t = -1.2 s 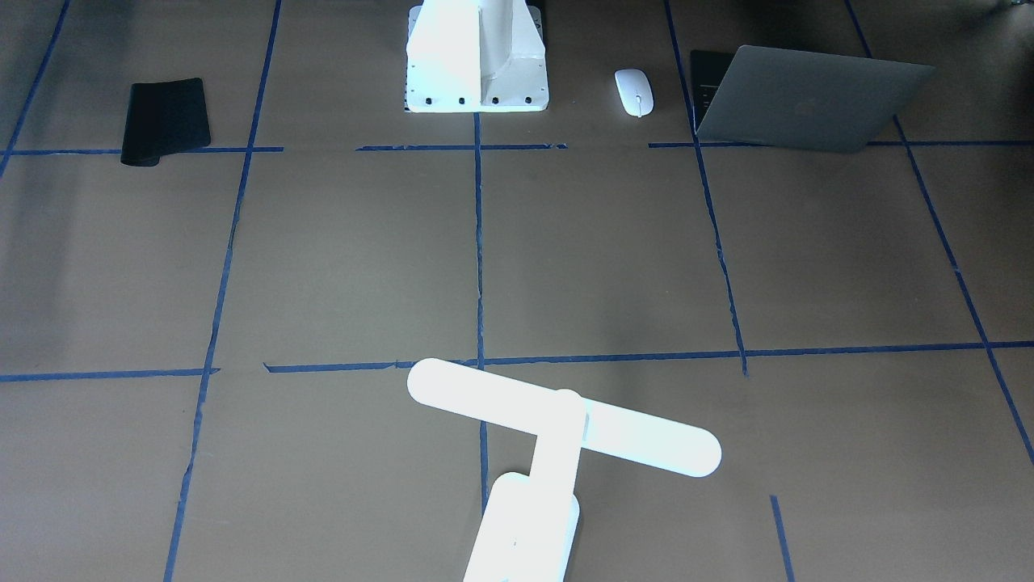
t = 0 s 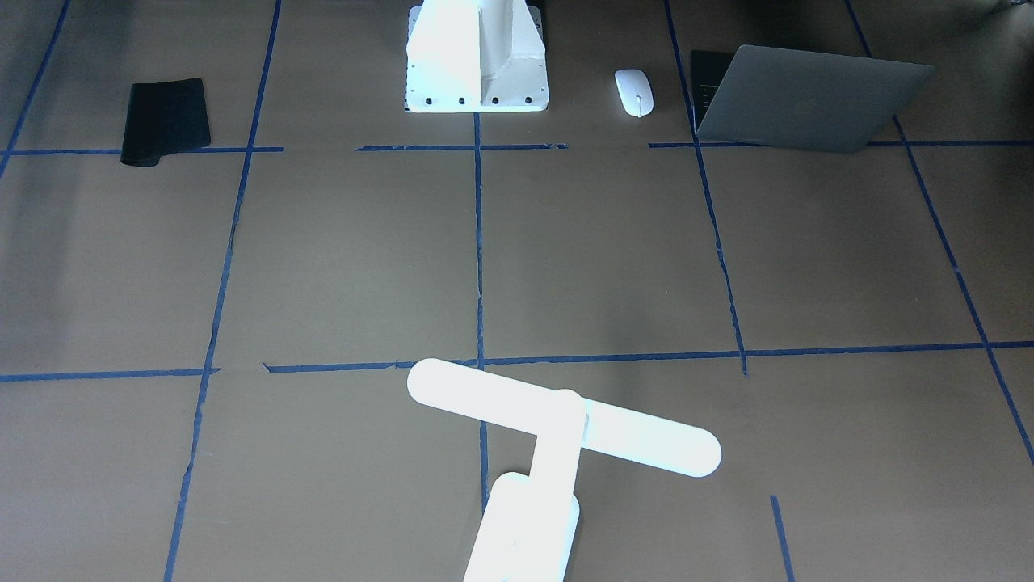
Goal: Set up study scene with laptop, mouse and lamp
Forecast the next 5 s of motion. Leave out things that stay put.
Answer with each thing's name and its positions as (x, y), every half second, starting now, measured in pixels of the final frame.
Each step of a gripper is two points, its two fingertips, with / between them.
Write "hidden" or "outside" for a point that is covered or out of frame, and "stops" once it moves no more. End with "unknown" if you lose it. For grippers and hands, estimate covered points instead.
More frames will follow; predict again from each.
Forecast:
robot's left gripper: outside outside outside outside/(997, 124) (1002, 81)/(956, 96) (947, 57)/(916, 87) (908, 33)/(891, 72) (889, 28)/(873, 71) (851, 24)/(835, 69) (839, 27)/(829, 74) (840, 30)/(831, 78)

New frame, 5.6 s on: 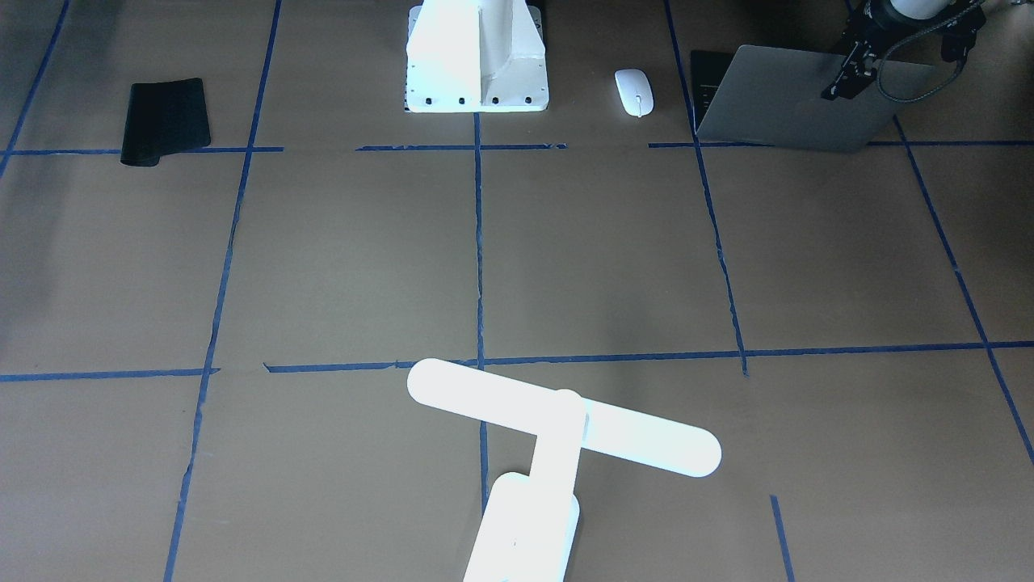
grey laptop: (805, 99) (793, 132) (782, 166) (771, 200) (691, 256) (591, 281) (528, 297) (530, 312) (532, 323) stops
robot's left gripper: (832, 60)/(825, 98) (817, 84)/(817, 86) (826, 93)/(826, 96) (789, 167)/(789, 170) (700, 245)/(700, 248) (563, 278)/(564, 282) (511, 302)/(511, 305) (515, 321)/(515, 324) (530, 332)/(530, 337) (536, 317)/(535, 350) (552, 261)/(550, 300)

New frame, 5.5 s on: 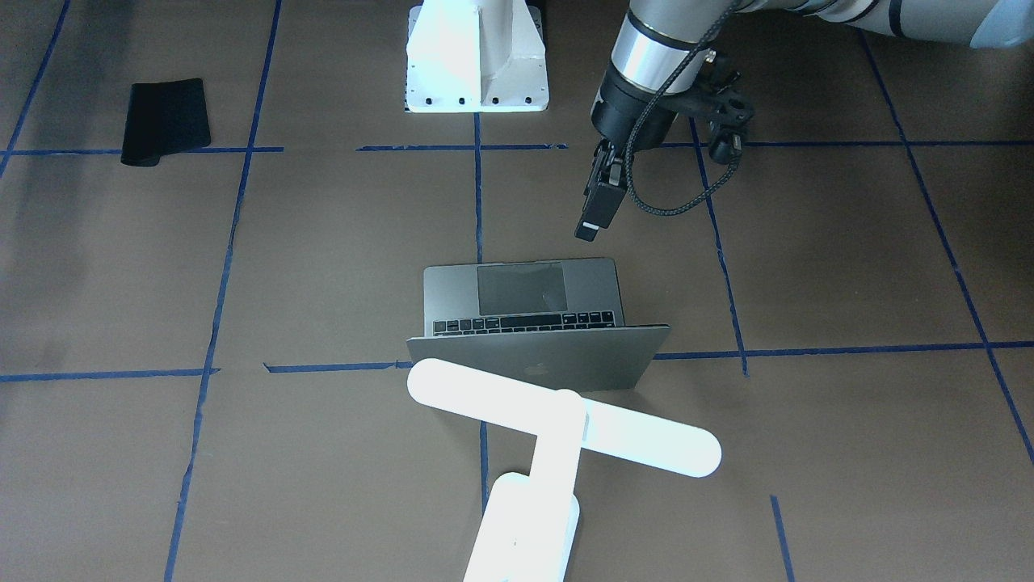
black mouse pad: (166, 120) (166, 120) (166, 120) (166, 120) (166, 120) (166, 120) (180, 123) (198, 127) (236, 166) (287, 225) (312, 266)
robot's left gripper: (588, 203)/(581, 239) (624, 165)/(602, 206) (655, 145)/(624, 176) (656, 143)/(625, 174) (656, 142)/(624, 173) (656, 138)/(624, 168) (656, 137)/(624, 167) (657, 136)/(624, 166) (656, 134)/(624, 163) (658, 128)/(625, 157) (660, 125)/(628, 154)
robot's right gripper: outside (70, 206)/(19, 207) (126, 146)/(76, 145) (149, 139)/(103, 137) (140, 144)/(96, 141) (143, 145)/(103, 144) (146, 144)/(119, 144) (152, 148)/(151, 148) (197, 176)/(196, 176) (244, 226)/(243, 226) (282, 303)/(281, 303)

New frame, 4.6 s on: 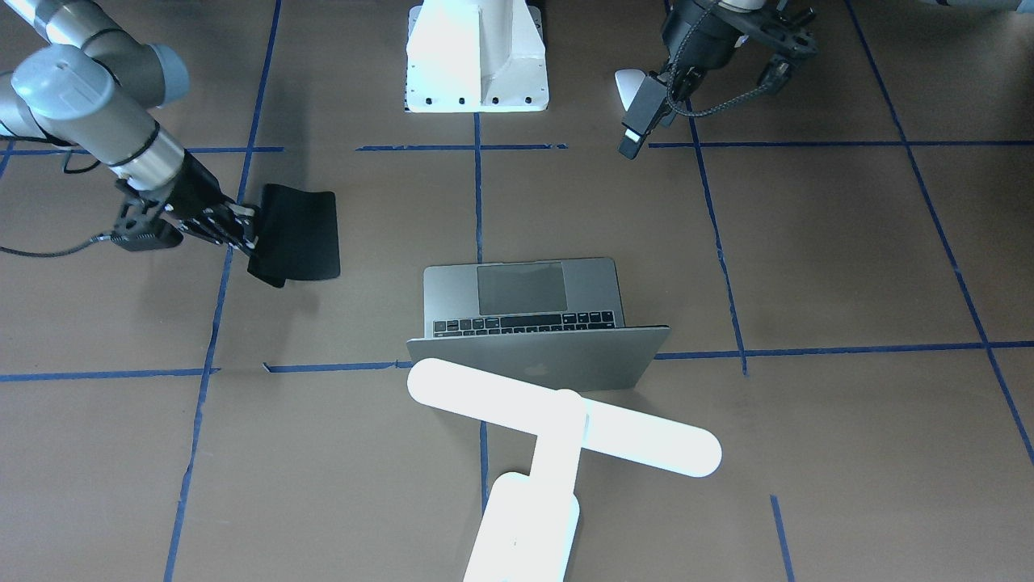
black mouse pad: (296, 234) (315, 272) (335, 309) (342, 328) stops
robot's left gripper: (658, 127)/(626, 155) (660, 125)/(628, 154) (661, 125)/(629, 154) (691, 131)/(653, 157) (697, 111)/(649, 128) (683, 86)/(633, 97) (660, 99)/(615, 109) (655, 96)/(612, 107) (653, 88)/(611, 99) (653, 91)/(617, 100) (646, 87)/(618, 94)
robot's right gripper: (251, 238)/(250, 238) (286, 312)/(285, 312) (299, 346)/(298, 346) (317, 350)/(298, 349) (302, 351)/(253, 348) (280, 351)/(229, 348) (278, 352)/(227, 348) (279, 351)/(229, 348) (280, 345)/(229, 343) stops

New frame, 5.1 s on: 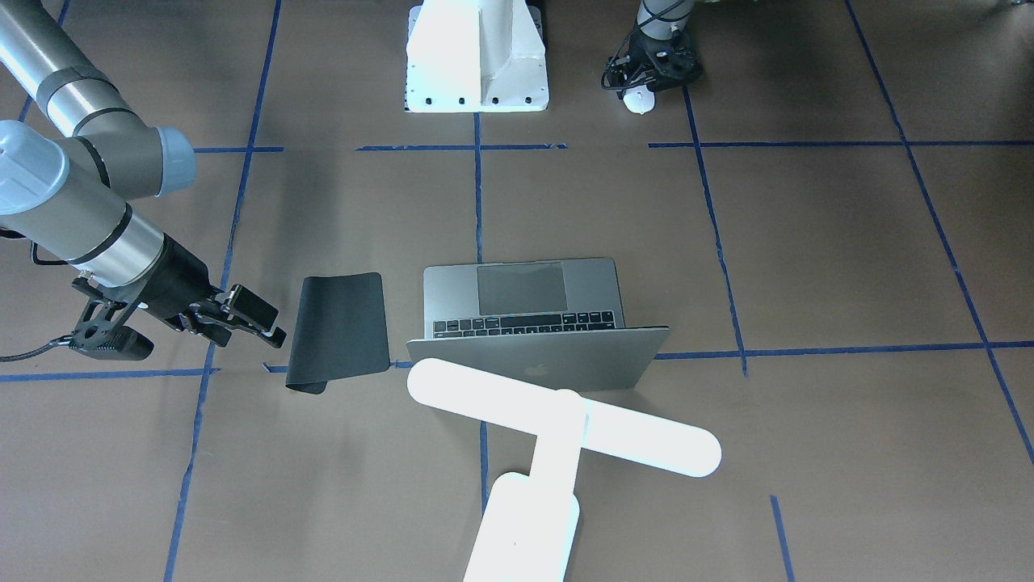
white computer mouse: (637, 89) (578, 109) (519, 130) (461, 150) (397, 205) (333, 267) (317, 303) (327, 318) (334, 324) stops
robot's left gripper: (643, 83)/(614, 90) (595, 73)/(563, 75) (547, 91)/(512, 86) (477, 152)/(440, 147) (406, 215)/(367, 211) (346, 275)/(305, 273) (336, 314)/(295, 314) (350, 327)/(310, 327) (356, 328)/(315, 328) (359, 323)/(298, 324) (326, 300)/(260, 300)
robot's right gripper: (281, 339)/(229, 338) (269, 336)/(218, 335) (231, 342)/(180, 340) (164, 340)/(114, 339) (137, 339)/(87, 337) (126, 337)/(77, 333) (124, 337)/(75, 332) (125, 338)/(76, 332) (128, 337)/(79, 332) (128, 336)/(79, 331) (126, 328)/(78, 323)

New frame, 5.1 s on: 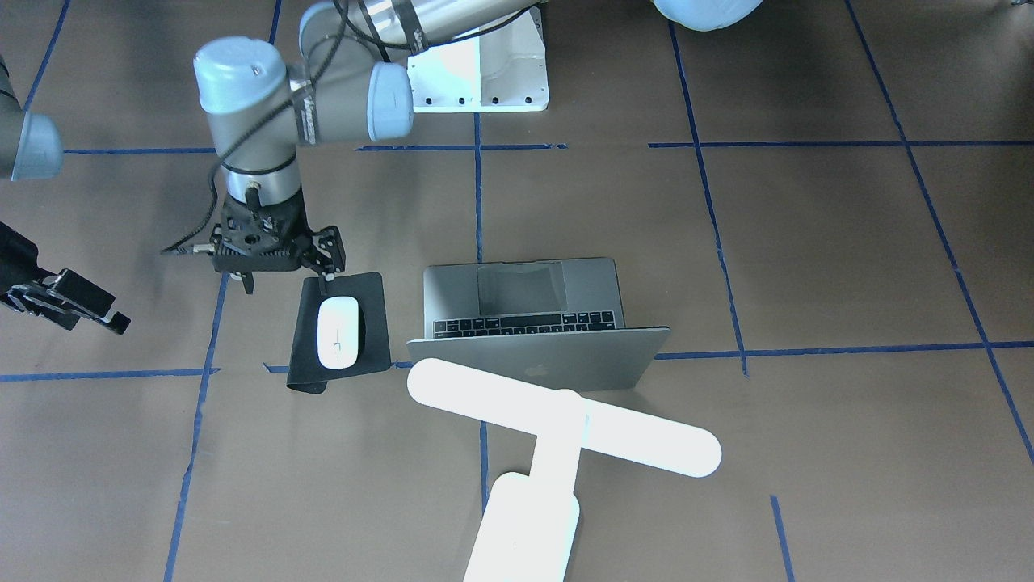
robot's left gripper: (321, 289)/(254, 289) (355, 246)/(285, 244) (448, 254)/(381, 246) (566, 255)/(506, 243) (649, 251)/(590, 237) (763, 253)/(703, 235) (921, 252)/(854, 233) outside/(979, 224) outside/(1015, 195) outside/(1016, 190) outside/(1025, 186)
robot's right gripper: (124, 326)/(76, 322) (92, 318)/(43, 315) (16, 304)/outside outside outside outside outside outside outside stops

